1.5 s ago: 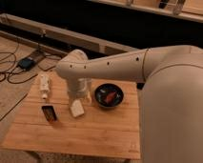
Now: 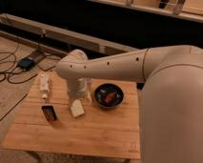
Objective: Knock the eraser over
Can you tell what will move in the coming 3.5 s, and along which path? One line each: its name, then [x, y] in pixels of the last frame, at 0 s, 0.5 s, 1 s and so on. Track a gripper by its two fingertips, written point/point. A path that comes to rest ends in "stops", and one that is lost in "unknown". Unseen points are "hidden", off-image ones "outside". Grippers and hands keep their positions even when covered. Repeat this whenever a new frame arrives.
black rectangular eraser: [49, 113] [49, 113] [49, 113] [49, 113] [49, 113] [49, 113] [49, 113] [54, 107]
robot's right gripper: [72, 108]/[91, 106] [71, 108]/[91, 105] [61, 116]/[82, 110] [51, 126]/[71, 116] [43, 128]/[63, 116] [42, 123]/[60, 113] [41, 115]/[59, 106] [44, 107]/[62, 100]

